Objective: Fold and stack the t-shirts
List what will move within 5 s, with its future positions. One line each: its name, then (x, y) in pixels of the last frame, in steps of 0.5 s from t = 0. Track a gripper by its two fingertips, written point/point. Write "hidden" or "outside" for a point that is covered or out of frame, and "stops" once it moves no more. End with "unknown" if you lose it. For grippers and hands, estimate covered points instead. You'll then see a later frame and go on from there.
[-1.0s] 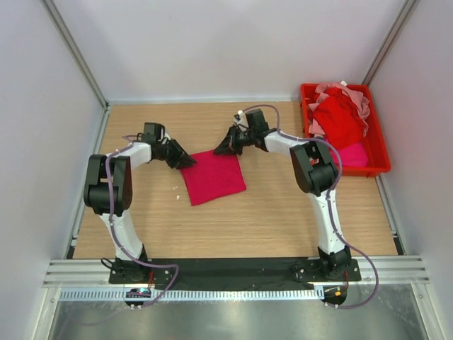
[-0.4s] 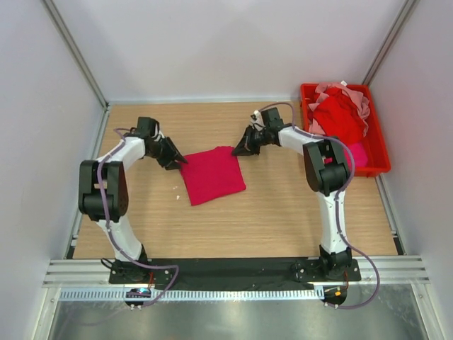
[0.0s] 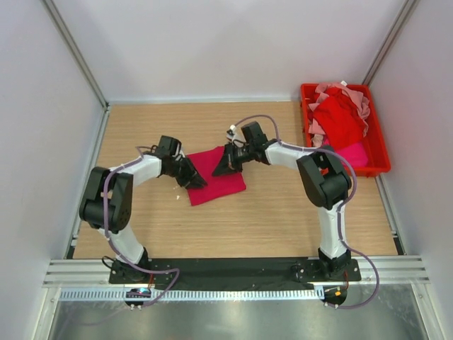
folded crimson t-shirt: (212, 175) (212, 175) (213, 175) (213, 176) (213, 176) (213, 176) (199, 169) (167, 154) (147, 132) (136, 128) (134, 126)
robot's left gripper: (204, 187)/(206, 184) (203, 192)/(205, 190) (204, 190)/(206, 188) (192, 176)/(203, 168) (171, 172)/(186, 164) (178, 173)/(190, 164) (178, 162)/(178, 162) (146, 135)/(146, 135) (132, 110)/(132, 110) (120, 108)/(120, 108) (118, 107)/(118, 107)
robot's right gripper: (214, 175)/(214, 175) (232, 181)/(232, 181) (230, 197)/(230, 197) (236, 184)/(237, 184) (247, 186)/(254, 187) (255, 191)/(262, 192) (256, 193)/(264, 194) (258, 190)/(265, 191) (261, 198)/(269, 199) (263, 193)/(270, 195) (265, 192)/(271, 193)

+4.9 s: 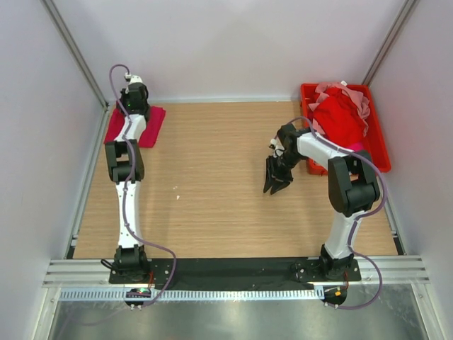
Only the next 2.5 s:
robot's left gripper: (118, 107)/(119, 107) (117, 107)/(117, 107) (107, 109)/(121, 105) (117, 95)/(136, 91) (176, 130)/(202, 129) (185, 188)/(206, 184)
robot's right gripper: (265, 191)/(271, 193) (265, 192)/(270, 193) (264, 191)/(269, 192) (264, 185)/(270, 187) (274, 201)/(282, 204) (274, 208)/(288, 218)

